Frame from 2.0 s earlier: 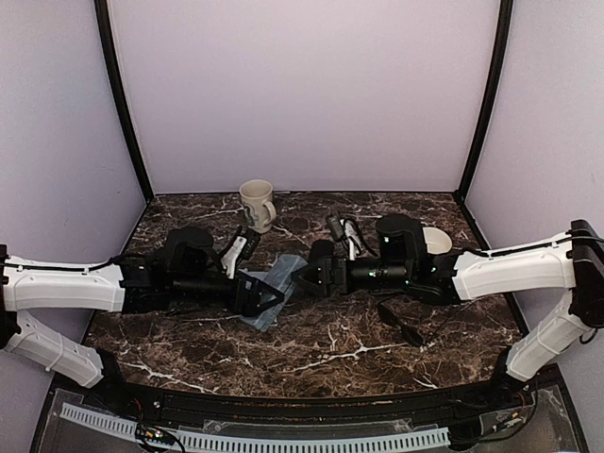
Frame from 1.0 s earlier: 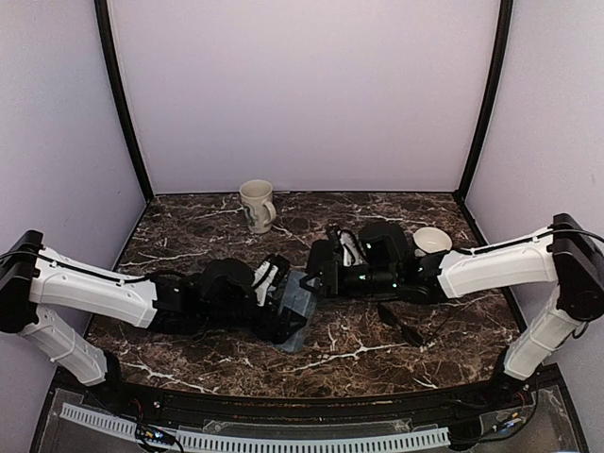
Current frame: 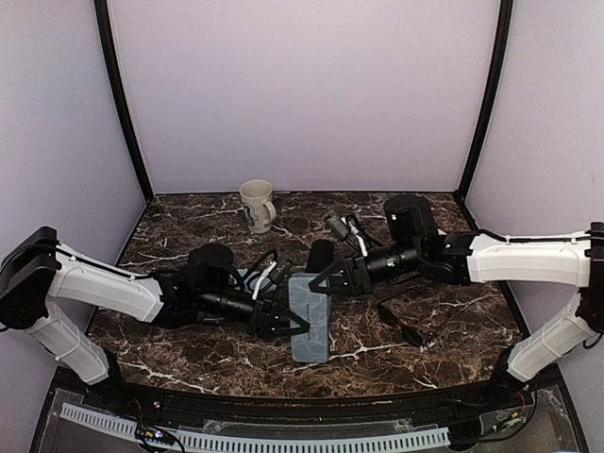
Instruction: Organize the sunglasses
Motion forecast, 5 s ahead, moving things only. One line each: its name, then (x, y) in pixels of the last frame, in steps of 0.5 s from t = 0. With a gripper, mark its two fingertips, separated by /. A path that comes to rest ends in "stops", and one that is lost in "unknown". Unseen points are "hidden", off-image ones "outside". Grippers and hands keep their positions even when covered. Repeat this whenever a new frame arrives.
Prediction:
grey-blue glasses case with green lining: (310, 317) (302, 294) (291, 268) (298, 273) (309, 274) (321, 274) (307, 280) (298, 285) (298, 285) (299, 282) (293, 296)
robot's left gripper: (303, 321)/(307, 326) (296, 300)/(301, 302) (285, 278)/(293, 276) (288, 285)/(296, 283) (288, 284)/(298, 282) (277, 274)/(289, 276) (295, 286)/(295, 297) stops
robot's right gripper: (312, 288)/(314, 285) (310, 277)/(327, 267) (292, 310)/(324, 290) (288, 306)/(318, 289) (292, 305)/(317, 290) (325, 303)/(344, 292) (311, 312)/(320, 299) (309, 318)/(315, 306) (310, 318)/(315, 307) (316, 310)/(317, 303) (326, 290)/(333, 289)

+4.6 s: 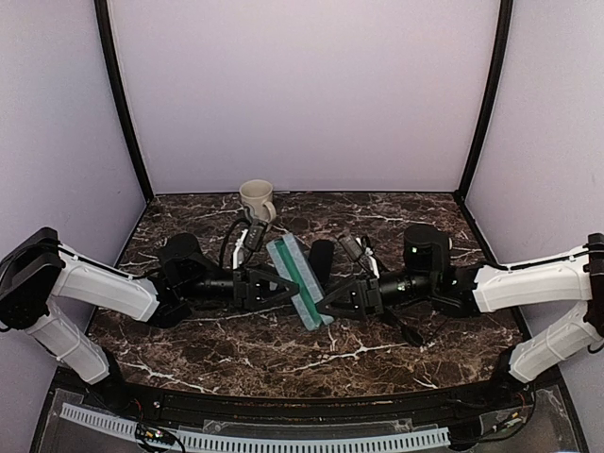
grey-blue glasses case with green lining: (299, 281) (291, 302) (282, 317) (274, 322) (274, 322) (276, 320) (280, 309) (289, 294) (304, 293) (306, 303) (307, 303)
robot's left gripper: (300, 284)/(297, 291) (296, 292)/(294, 293) (293, 288)/(293, 290) (251, 291)/(281, 298) (254, 314)/(292, 325) (261, 319)/(290, 328) (264, 299)/(293, 307) (274, 295)/(297, 299) (286, 295)/(308, 299) (290, 301)/(313, 310) (289, 303)/(313, 314)
robot's right gripper: (319, 306)/(320, 300) (329, 291)/(341, 292) (324, 302)/(346, 300) (313, 312)/(340, 305) (317, 313)/(344, 307) (319, 315)/(345, 309) (318, 314)/(343, 307) (322, 287)/(343, 287) (310, 278)/(328, 287) (303, 276)/(317, 284) (307, 279)/(314, 284)

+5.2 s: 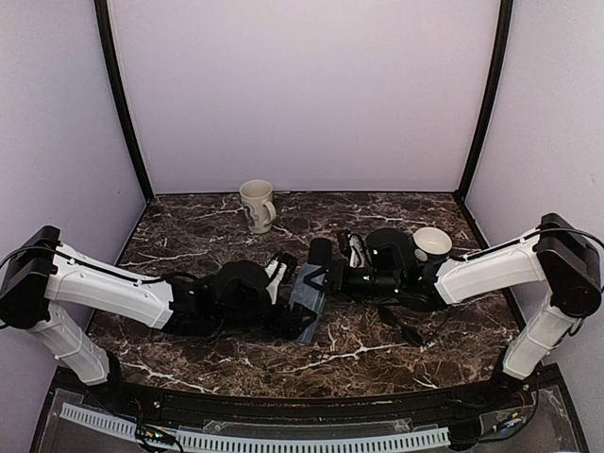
grey-blue glasses case with green lining: (307, 304) (308, 306) (308, 307) (309, 309) (304, 312) (302, 290) (305, 277) (305, 274) (302, 277) (300, 282) (303, 283)
robot's left gripper: (288, 304)/(315, 316) (294, 304)/(326, 317) (293, 317)/(325, 328) (297, 318)/(322, 326) (292, 320)/(315, 326) (287, 300)/(302, 302) (304, 290)/(308, 293) (306, 287)/(306, 291) (304, 294)/(302, 299) (303, 294)/(302, 300) (308, 295)/(306, 302)
robot's right gripper: (306, 279)/(315, 284) (307, 288)/(317, 291) (306, 286)/(316, 288) (306, 288)/(317, 289) (299, 286)/(321, 288) (311, 279)/(330, 273) (310, 279)/(319, 271) (302, 276)/(310, 268) (310, 264)/(314, 262) (318, 270)/(325, 266) (307, 273)/(311, 267)

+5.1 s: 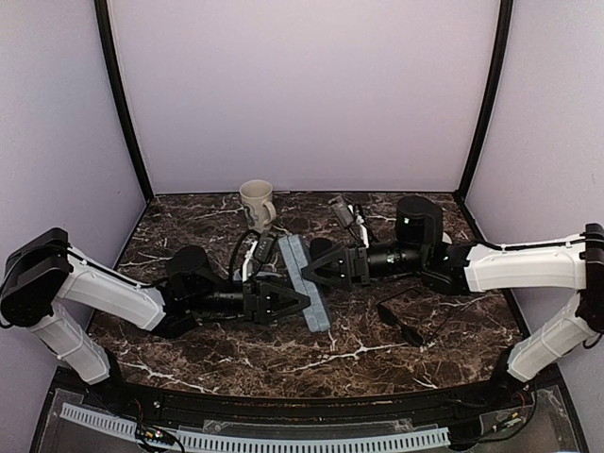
grey-blue glasses case with green lining: (304, 283) (305, 285) (306, 285) (309, 288) (310, 290) (313, 289) (316, 289) (314, 288) (316, 289) (320, 291) (324, 291)
robot's right gripper: (304, 276)/(307, 268) (301, 282)/(305, 275) (304, 281)/(306, 275) (309, 282)/(310, 277) (310, 285)/(312, 279) (314, 285)/(315, 278) (321, 285)/(324, 279) (324, 282)/(329, 278) (330, 277)/(339, 276) (332, 278)/(338, 277) (336, 278)/(338, 278)

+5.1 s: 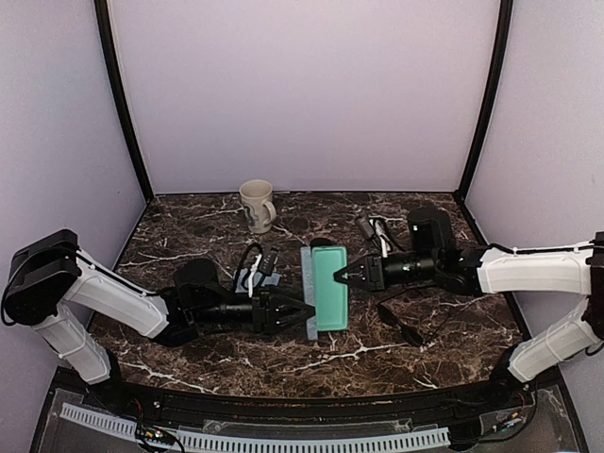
grey-blue glasses case with green lining: (325, 291) (337, 276) (332, 283) (319, 297) (317, 308) (316, 314) stops
robot's left gripper: (308, 302)/(313, 310) (304, 295)/(314, 309) (277, 294)/(298, 303) (227, 271)/(260, 272) (205, 261)/(237, 259) (209, 268)/(241, 268) (224, 274)/(249, 277) (252, 284)/(268, 289) (262, 293)/(276, 299) (266, 297)/(275, 302) (263, 306)/(265, 306)
robot's right gripper: (336, 277)/(339, 276) (350, 255)/(353, 254) (358, 255)/(362, 253) (324, 273)/(326, 268) (307, 292)/(309, 286) (310, 306)/(314, 284) (321, 284)/(341, 253) (334, 277)/(358, 254) (336, 282)/(359, 260) stops

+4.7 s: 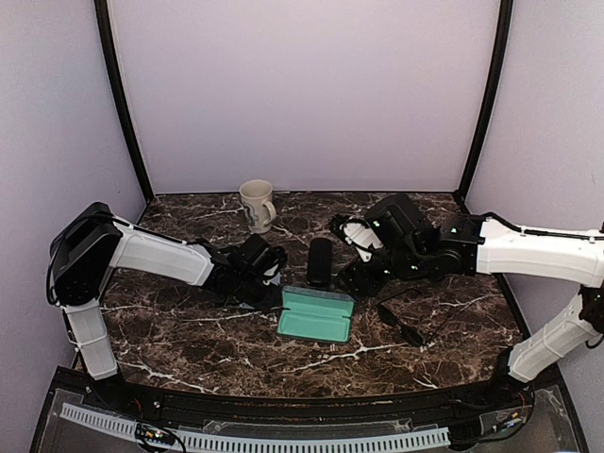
light blue cleaning cloth: (259, 291) (252, 307) (247, 343) (243, 358) (241, 361) (241, 362) (245, 360) (242, 335) (253, 335) (275, 352) (279, 362)
robot's left gripper: (270, 300)/(273, 301) (247, 313)/(249, 314) (237, 360)/(238, 361) (235, 386)/(236, 388) (233, 381)/(235, 383) (235, 381)/(237, 383) (239, 380)/(240, 382) (235, 324)/(236, 324) (240, 336)/(241, 337) (276, 391)/(276, 391) (272, 389)/(273, 390)
robot's right gripper: (335, 283)/(358, 261) (329, 283)/(352, 262) (294, 323)/(312, 305) (272, 355)/(290, 341) (261, 362)/(277, 350) (261, 362)/(269, 354) (268, 360)/(268, 359) (259, 314)/(260, 314) (262, 312)/(263, 312) (306, 352)/(306, 352) (299, 350)/(300, 350)

